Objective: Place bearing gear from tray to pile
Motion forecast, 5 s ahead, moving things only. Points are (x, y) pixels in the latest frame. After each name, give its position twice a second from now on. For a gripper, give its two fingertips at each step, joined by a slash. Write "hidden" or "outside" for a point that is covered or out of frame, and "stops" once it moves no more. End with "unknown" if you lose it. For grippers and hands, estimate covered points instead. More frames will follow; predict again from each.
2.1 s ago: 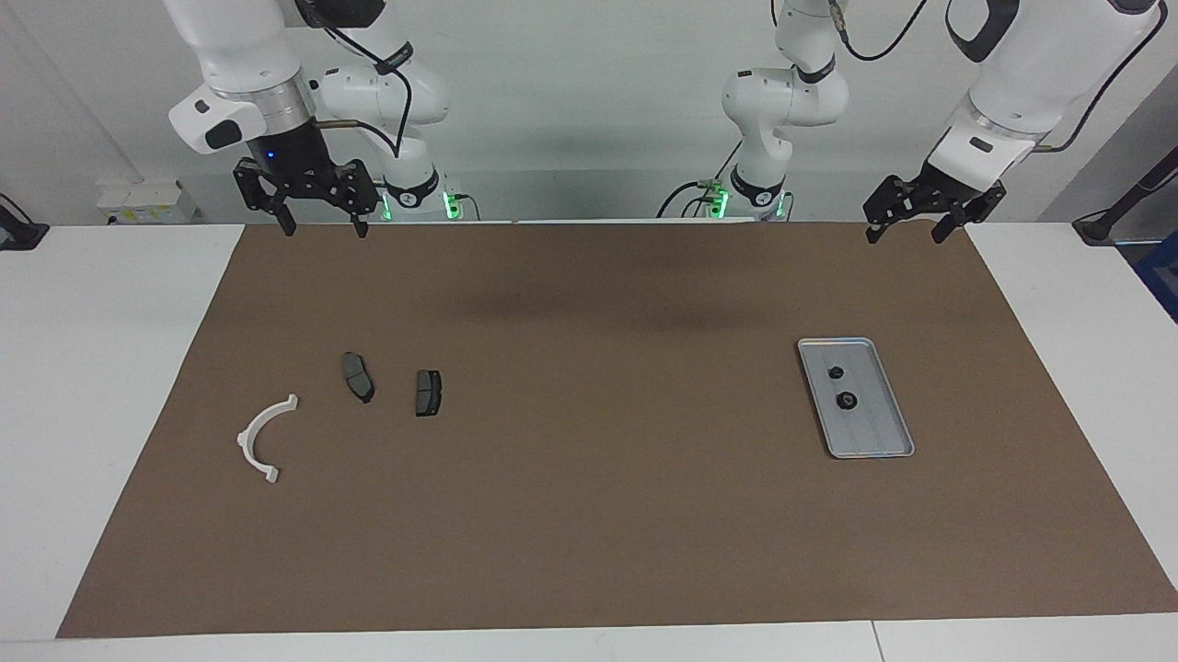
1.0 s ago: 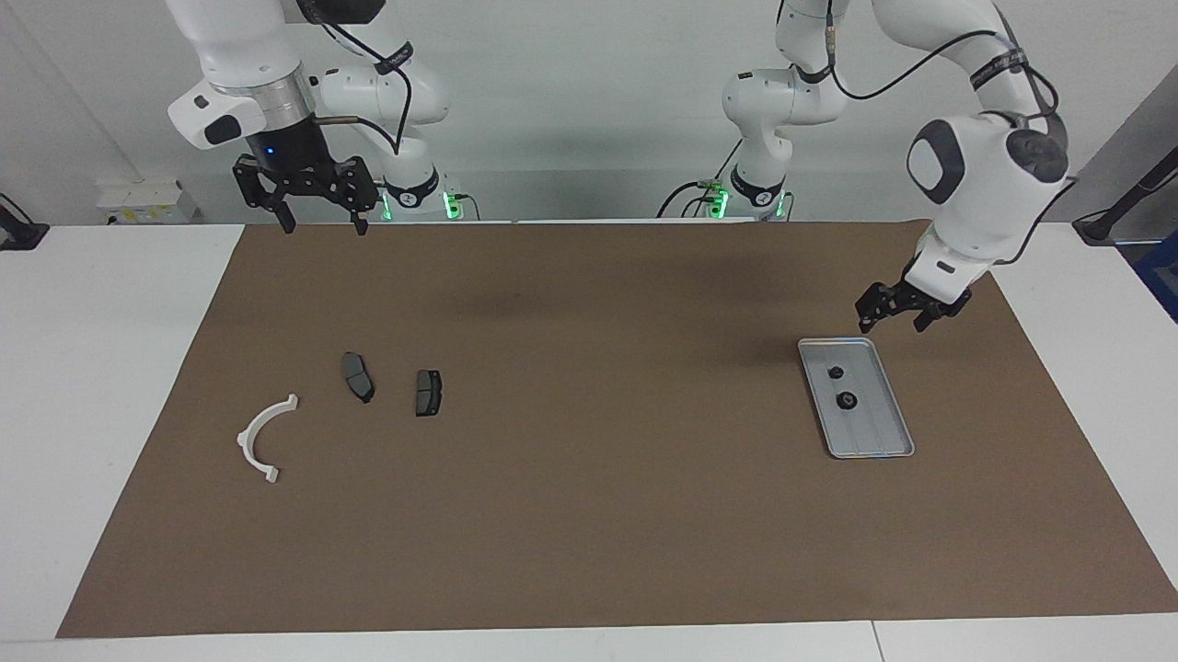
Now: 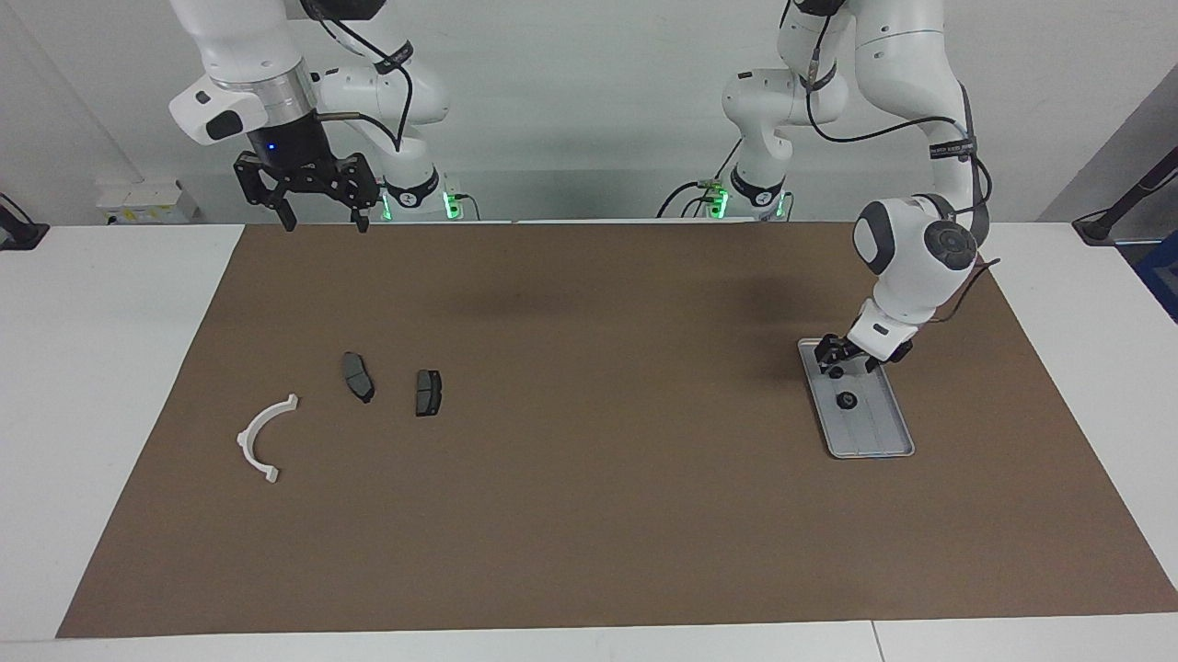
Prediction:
small black bearing gear: (836, 371) (836, 371) (836, 371) (845, 370) (711, 356) (626, 374) (622, 383) stops
robot's left gripper: (826, 372)/(868, 370) (824, 371)/(863, 369) (830, 371)/(850, 370) (841, 368)/(852, 368) (753, 353)/(765, 349) (616, 374)/(627, 369) (616, 386)/(625, 381) (613, 386)/(622, 381) (679, 369)/(725, 351) (859, 370)/(905, 360) (843, 392)/(887, 387)
robot's right gripper: (294, 226)/(362, 228) (279, 226)/(346, 228) (285, 233)/(351, 235) (282, 229)/(349, 230) (281, 228)/(348, 229) (283, 229)/(350, 230) (334, 272)/(397, 271) (390, 324)/(448, 328) (446, 369)/(500, 374) (542, 362)/(591, 378) (585, 379)/(629, 402)

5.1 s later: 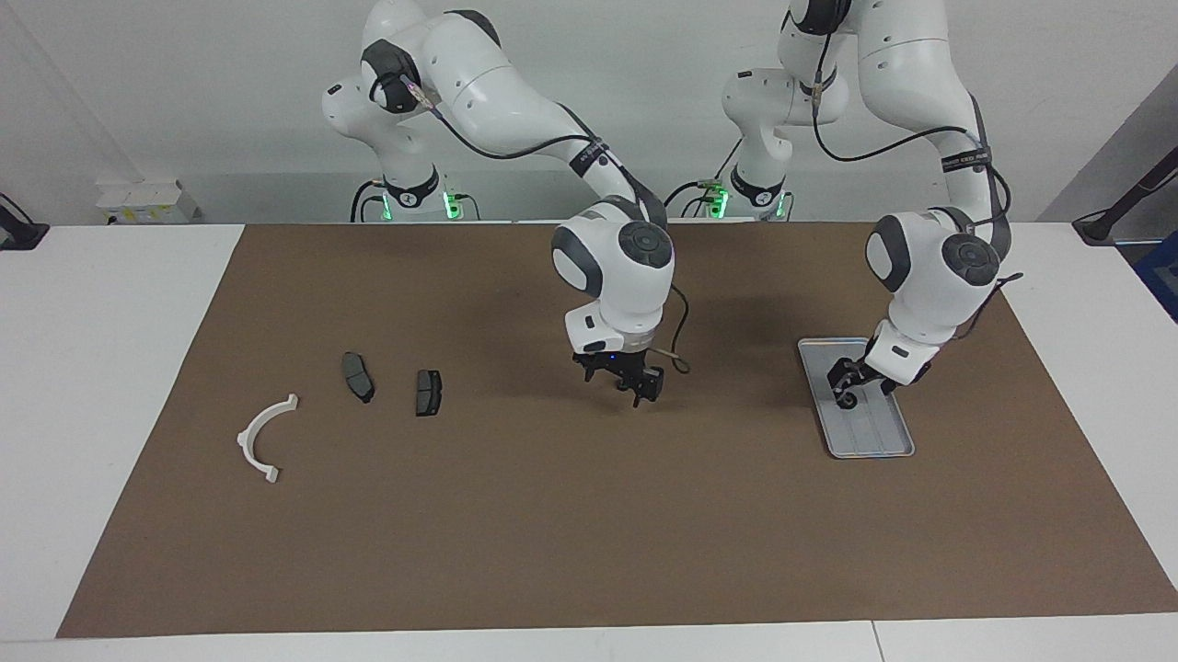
small black bearing gear: (622, 384) (622, 384) (622, 384) (623, 387) (596, 386) hidden hidden (331, 484) stops
large black bearing gear: (847, 399) (847, 399) (847, 399) (889, 384) (906, 372) (811, 360) (672, 342) (621, 345) (614, 354) stops
robot's left gripper: (840, 396)/(884, 392) (830, 399)/(873, 395) (836, 400)/(853, 398) (871, 387)/(889, 385) (901, 368)/(919, 366) (841, 366)/(858, 362) (639, 336)/(656, 331) (617, 351)/(633, 345) (603, 357)/(619, 351) stops
robot's right gripper: (591, 380)/(635, 403) (612, 377)/(653, 395) (608, 383)/(644, 400) (618, 394)/(629, 399) (605, 392)/(615, 397) (451, 380)/(465, 382) (324, 438)/(339, 436) (323, 480)/(336, 478) (328, 497)/(341, 495) (316, 493)/(352, 487) (290, 434)/(353, 424)

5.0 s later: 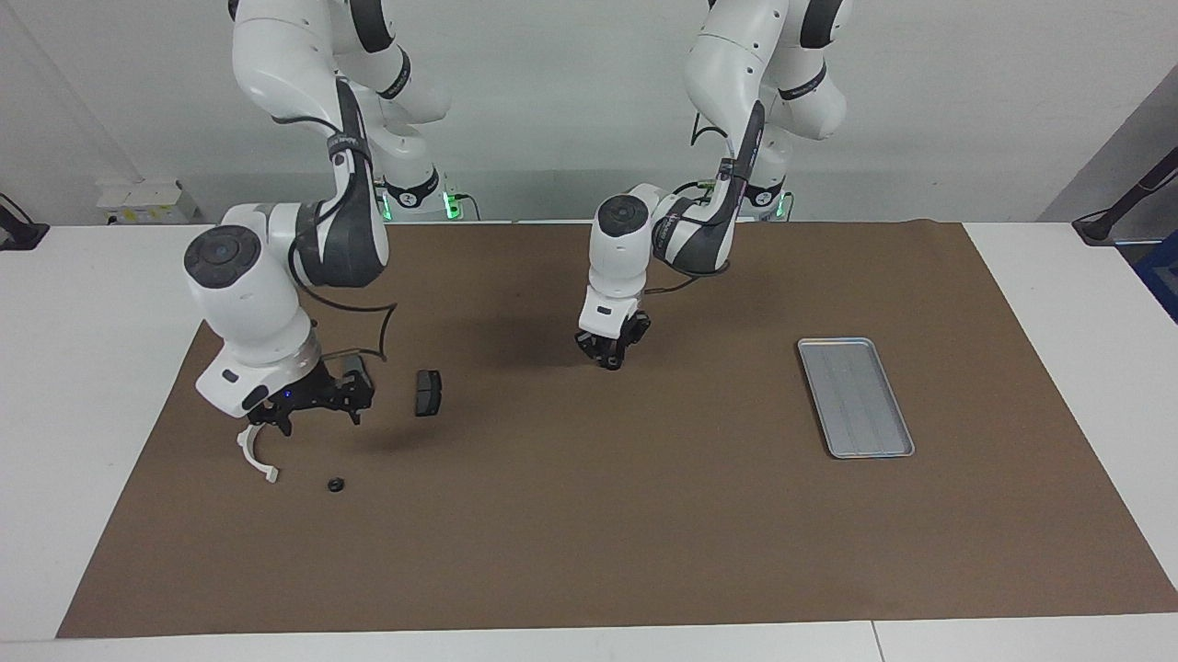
large black bearing gear: (613, 362) (613, 362) (613, 362) (613, 362) (613, 362) (613, 362) (613, 362) (602, 363) (519, 376) (425, 436) (382, 465)
robot's left gripper: (601, 364)/(616, 359) (634, 359)/(679, 341) (887, 313)/(943, 297) (927, 259)/(990, 251) (897, 263)/(956, 257) (885, 261)/(943, 256) stops
robot's right gripper: (290, 432)/(354, 422) (363, 354)/(427, 355) (530, 317)/(583, 334) (586, 340)/(634, 357) (591, 364)/(635, 381) (592, 361)/(635, 377) (601, 364)/(627, 373) (600, 361)/(616, 368) (487, 379)/(508, 383) (380, 449)/(401, 449) (373, 474)/(393, 474)

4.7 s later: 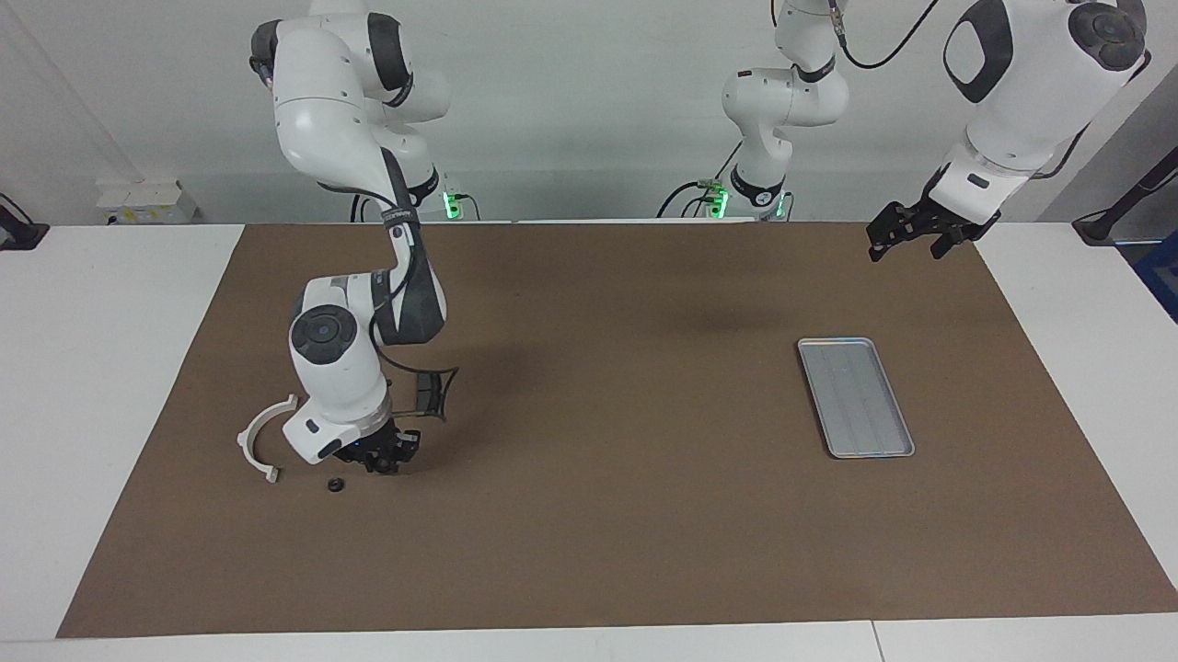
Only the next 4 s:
robot's right gripper: (372, 467)/(393, 467) (373, 475)/(393, 474) (355, 472)/(409, 471) (341, 466)/(399, 466) (321, 443)/(382, 445) (285, 289)/(353, 294) (295, 193)/(364, 195) stops

